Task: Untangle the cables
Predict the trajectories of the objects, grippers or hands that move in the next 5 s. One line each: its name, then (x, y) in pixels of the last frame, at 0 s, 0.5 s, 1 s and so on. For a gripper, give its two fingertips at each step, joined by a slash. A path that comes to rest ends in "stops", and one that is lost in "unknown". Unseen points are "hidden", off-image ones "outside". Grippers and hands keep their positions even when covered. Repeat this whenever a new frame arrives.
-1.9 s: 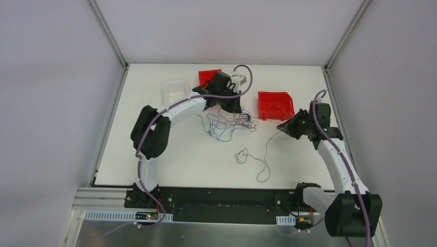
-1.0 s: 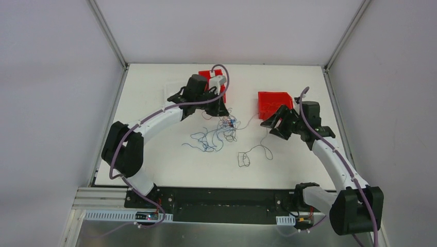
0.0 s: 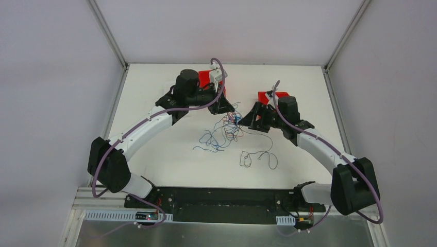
red cable: (231, 123) (228, 124) (225, 125) (222, 126) (209, 125) (212, 125) (216, 125) (213, 128) (204, 130) (210, 134) (217, 137)
blue cable: (226, 127) (217, 128) (208, 129) (200, 130) (210, 132) (217, 136) (218, 138) (218, 134) (217, 128) (223, 131) (230, 135)
blue cable: (214, 139) (212, 137) (210, 136) (208, 134) (216, 136) (221, 140) (223, 143) (222, 139) (222, 131) (227, 134) (232, 138)
black cable: (246, 142) (241, 140) (235, 139) (230, 137) (234, 140) (238, 144) (239, 146) (240, 141) (240, 133) (245, 136) (249, 139)
robot's left gripper: (235, 108)/(235, 109) (237, 107)/(237, 107) (196, 110)/(196, 110) (170, 122)/(170, 122) (195, 120)/(195, 120) (213, 117)/(213, 117) (218, 114)/(218, 114) (202, 112)/(202, 112) (182, 117)/(182, 117) (167, 125)/(186, 119) (206, 122)/(222, 125)
robot's right gripper: (238, 123)/(248, 126) (231, 120)/(231, 120) (270, 117)/(270, 117) (301, 123)/(301, 123) (263, 117)/(274, 124) (224, 128)/(232, 127) (220, 133)/(224, 131) (236, 123)/(236, 123) (282, 126)/(282, 126) (296, 124)/(297, 126) (258, 120)/(269, 126)

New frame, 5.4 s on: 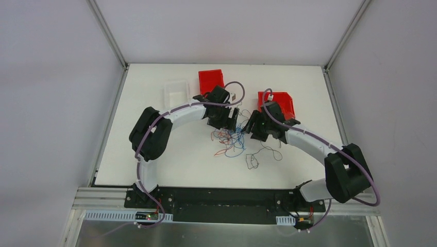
red cable: (223, 140) (225, 140) (231, 139) (236, 139) (235, 141) (234, 142) (235, 142) (235, 141) (247, 129) (270, 106) (264, 108)
blue cable: (236, 138) (231, 135) (218, 130) (210, 127) (218, 132) (217, 133) (216, 133) (217, 133) (217, 132) (217, 131) (219, 128)
blue cable: (236, 141) (243, 140) (258, 137) (270, 137) (259, 143) (256, 144) (255, 143) (254, 142) (255, 140) (256, 136) (211, 144)
black cable: (253, 141) (254, 139) (257, 134) (259, 131) (259, 135) (262, 135) (263, 135) (264, 135) (264, 133) (263, 130) (239, 133)
robot's left gripper: (221, 128)/(235, 131) (226, 131)/(227, 131) (179, 126)/(180, 126) (175, 120)/(184, 118) (199, 128)/(213, 130) (212, 127)/(225, 133) (230, 132)/(241, 138) (241, 137)/(252, 143) (244, 139)/(246, 140) (233, 134)/(235, 135) (203, 137)/(205, 137)
robot's right gripper: (242, 131)/(251, 136) (245, 137)/(245, 137) (293, 134)/(293, 134) (294, 127)/(302, 136) (264, 128)/(275, 134) (244, 143)/(257, 148) (246, 149)/(254, 153) (248, 145)/(248, 145) (254, 124)/(254, 124) (318, 58)/(318, 58) (350, 39)/(350, 39)

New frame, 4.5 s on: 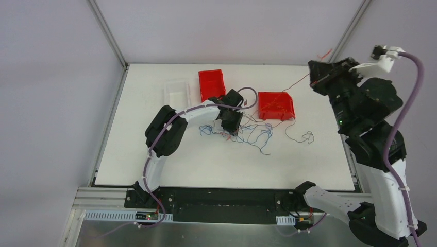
red cable: (269, 107) (264, 108) (247, 128) (236, 143) (236, 144) (238, 141) (243, 133) (266, 115) (299, 103) (307, 94) (289, 83)
blue cable: (257, 136) (214, 143) (197, 147) (196, 148) (197, 150) (200, 150) (207, 150) (223, 149) (225, 152) (212, 158) (213, 158)
black cable: (263, 130) (240, 133) (230, 135) stops
robot's left gripper: (235, 134)/(237, 134) (205, 136)/(207, 137) (200, 135)/(202, 135) (200, 132)/(202, 133) (201, 133)/(204, 134) (201, 129)/(214, 131) (219, 129)/(231, 132) (220, 142)/(220, 142) (207, 142)/(207, 142) (201, 141)/(201, 141) (199, 132)/(208, 135)
robot's right gripper: (311, 61)/(311, 61) (351, 40)/(351, 40) (281, 100)/(299, 105) (233, 135)/(247, 138) (229, 140)/(243, 140) (243, 134)/(243, 134) (252, 113)/(252, 113) (279, 82)/(279, 82) (327, 67)/(327, 67) (328, 54)/(328, 54) (305, 54)/(305, 54)

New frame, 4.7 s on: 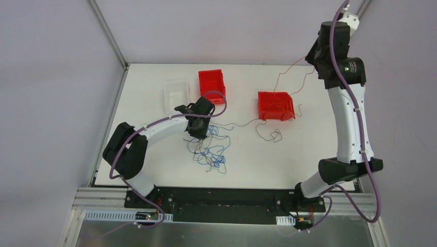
red cable: (294, 81) (286, 84) (279, 86) (278, 96) (277, 103) (277, 106) stops
robot's left gripper: (200, 137)/(203, 138) (198, 132)/(208, 134) (198, 132)/(207, 134) (197, 131)/(207, 134) (195, 131)/(205, 134) (195, 131)/(205, 133) (193, 129)/(206, 132) (189, 135)/(204, 139) (188, 145)/(202, 147) stops
robot's right gripper: (317, 54)/(317, 54) (298, 58)/(298, 58) (286, 64)/(286, 64) (284, 76)/(284, 76) (285, 92)/(285, 92) (282, 103)/(282, 103) (282, 93)/(287, 97) (263, 101)/(280, 108) (239, 134)/(252, 139) (224, 145)/(234, 150) (221, 142)/(224, 144)

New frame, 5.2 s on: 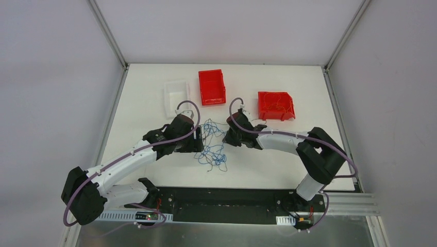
blue cable: (214, 133) (217, 129) (219, 124) (220, 120) (221, 105) (216, 78) (214, 63) (213, 57) (213, 52) (212, 76) (212, 82)
blue cable: (213, 158) (217, 147) (222, 144) (228, 144) stops
robot's left gripper: (189, 147)/(203, 147) (190, 134)/(205, 135) (204, 111)/(218, 118) (214, 102)/(225, 107) (209, 104)/(223, 110) (182, 115)/(202, 118) (172, 118)/(192, 121) stops
robot's right gripper: (224, 140)/(224, 140) (220, 108)/(220, 108) (218, 95)/(218, 95) (220, 83)/(220, 83) (230, 77)/(230, 77) (220, 56)/(220, 56) (216, 44)/(216, 44) (217, 43)/(217, 43) (216, 34)/(216, 34) (217, 76)/(217, 76) (218, 81)/(218, 81)

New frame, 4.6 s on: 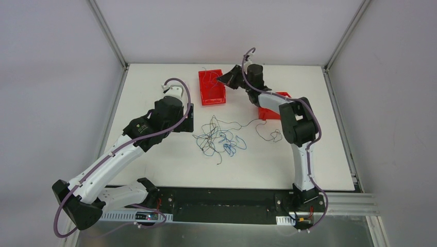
blue cable: (212, 79) (213, 83) (215, 91) (213, 90) (211, 87) stops
black cable: (230, 135) (230, 135) (230, 135) (230, 135) (230, 135) (230, 135) (230, 135) (230, 135) (231, 135) (240, 129) (242, 131)
robot's left gripper: (171, 119)/(191, 121) (170, 120)/(190, 122) (170, 120)/(190, 122) (171, 120)/(191, 123) (171, 120)/(191, 123) (180, 126)/(199, 130) (192, 134)/(206, 137) (185, 133)/(200, 135) (181, 132)/(196, 133) (185, 136)/(200, 137) (197, 133)/(208, 127)
robot's right gripper: (217, 78)/(217, 78) (218, 82)/(218, 82) (224, 100)/(224, 100) (219, 85)/(219, 85) (215, 85)/(217, 87) (218, 79)/(227, 84) (230, 118)/(239, 120) (213, 135)/(224, 134) (218, 129)/(218, 129) (230, 101)/(230, 101) (235, 113)/(235, 113)

